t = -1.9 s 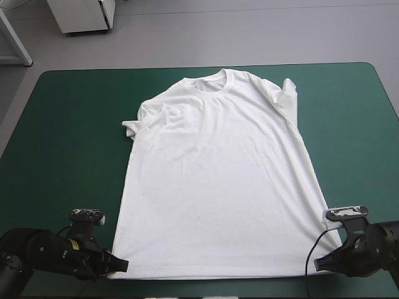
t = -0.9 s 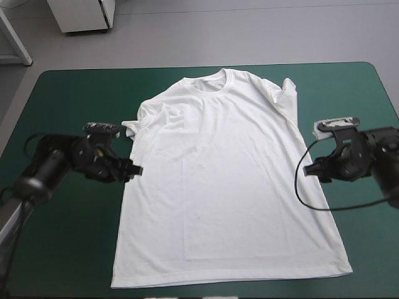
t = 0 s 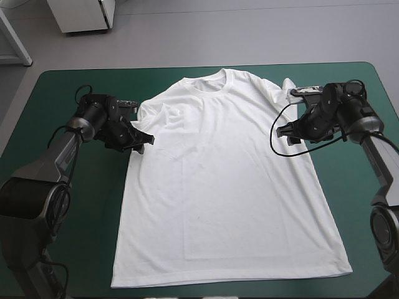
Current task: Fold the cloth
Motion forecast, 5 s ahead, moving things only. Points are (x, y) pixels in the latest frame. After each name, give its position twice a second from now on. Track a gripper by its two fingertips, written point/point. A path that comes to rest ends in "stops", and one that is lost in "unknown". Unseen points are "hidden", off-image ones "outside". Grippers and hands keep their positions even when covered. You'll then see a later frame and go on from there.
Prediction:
white T-shirt: (223, 186) (223, 186) (223, 186) (223, 186) (223, 180) (217, 167) (207, 128) (209, 96) (209, 51) (218, 93) (213, 112)
left gripper: (141, 154)/(142, 138) (134, 164)/(137, 147) (138, 164)/(140, 156) (138, 164)/(139, 159) (130, 151)/(131, 148) (106, 124)/(107, 121) (74, 85)/(75, 80) (83, 43)/(83, 39) (95, 8)/(95, 4) (116, 81)/(117, 78) (118, 121)/(120, 118)
right gripper: (290, 145)/(287, 128) (292, 144)/(290, 128) (290, 146)/(289, 132) (293, 148)/(292, 141) (304, 136)/(303, 133) (316, 108)/(316, 104) (325, 66)/(325, 62) (321, 31)/(321, 27) (315, 9)/(315, 6) (307, 64)/(307, 60) (305, 100)/(305, 96)

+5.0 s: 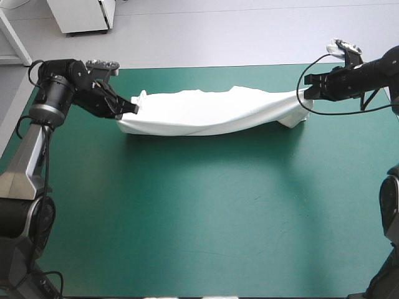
white T-shirt: (213, 111) (213, 140) (214, 150) (215, 158) (216, 163) (216, 163) (216, 163) (216, 163) (215, 161) (215, 152) (216, 140)
left gripper: (118, 119)/(120, 116) (114, 172)/(115, 169) (116, 192)/(117, 184) (118, 204)/(120, 192) (121, 214)/(123, 197) (125, 212)/(127, 195) (127, 211)/(128, 202) (128, 211)/(129, 207) (126, 205)/(127, 202) (119, 186)/(120, 183) (115, 163)/(116, 160)
right gripper: (305, 98)/(305, 94) (305, 162)/(304, 158) (307, 181)/(305, 174) (309, 192)/(307, 180) (311, 201)/(308, 185) (308, 201)/(305, 185) (306, 202)/(305, 191) (305, 204)/(305, 197) (309, 198)/(308, 194) (312, 175)/(310, 171) (310, 150)/(308, 146)

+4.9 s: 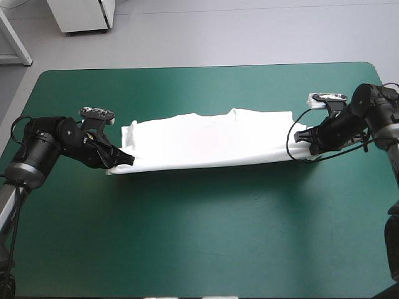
white T-shirt: (216, 141) (219, 137) (221, 134) (223, 133) (223, 133) (223, 133) (223, 133) (223, 133) (223, 133) (222, 133) (219, 132)
left gripper: (113, 167)/(114, 164) (120, 152)/(121, 149) (127, 137)/(128, 134) (131, 135)/(134, 128) (130, 125)/(135, 115) (151, 107)/(154, 91) (196, 123)/(198, 117) (215, 132)/(217, 129) stops
right gripper: (312, 154)/(310, 150) (303, 138)/(302, 135) (295, 123)/(294, 120) (290, 119)/(289, 109) (295, 114)/(294, 101) (329, 81)/(328, 67) (332, 107)/(331, 92) (326, 121)/(325, 105) (317, 125)/(314, 112) (318, 131)/(298, 125) (303, 131)/(284, 126)

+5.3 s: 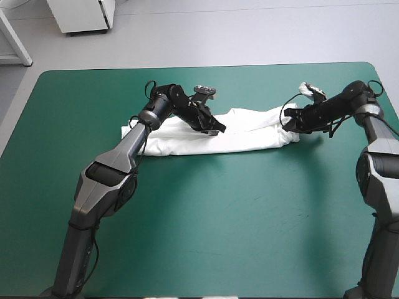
white T-shirt: (216, 132) (214, 128) (214, 124) (215, 119) (201, 124) (188, 128) (175, 133) (173, 134) stops
left gripper: (216, 135)/(217, 132) (216, 135)/(217, 132) (216, 135)/(217, 132) (215, 134)/(216, 132) (182, 105)/(183, 102) (149, 76)/(150, 72) (117, 47)/(118, 44) (113, 45)/(114, 41) (109, 42)/(109, 38) (112, 43)/(113, 39) (120, 46)/(121, 42)
right gripper: (286, 130)/(283, 127) (281, 114)/(279, 112) (280, 102)/(278, 99) (278, 91)/(277, 87) (238, 104)/(237, 101) (199, 118)/(197, 114) (161, 130)/(159, 126) (174, 123)/(171, 119) (188, 115)/(182, 112) (208, 115)/(199, 111) (230, 118)/(217, 114)

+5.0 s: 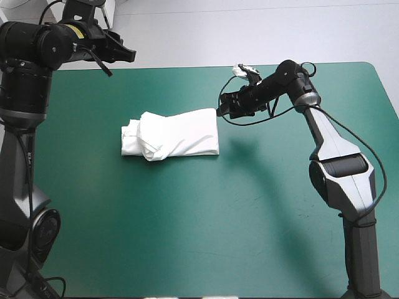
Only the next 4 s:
white T-shirt: (171, 135) (171, 136) (171, 136) (190, 132) (221, 126) (263, 126) (294, 133) (315, 140) (330, 145)
left gripper: (120, 46)/(121, 42) (123, 46)/(124, 42) (125, 46)/(126, 42) (123, 44)/(123, 40) (117, 40)/(117, 35) (117, 37)/(117, 32) (119, 36)/(119, 32) stops
right gripper: (231, 118)/(218, 114) (222, 127)/(212, 123) (212, 134)/(207, 130) (227, 131)/(225, 128) (260, 123)/(258, 120) (304, 128)/(302, 124) (338, 138)/(334, 132) (362, 147)/(353, 138) (381, 154)/(368, 142)

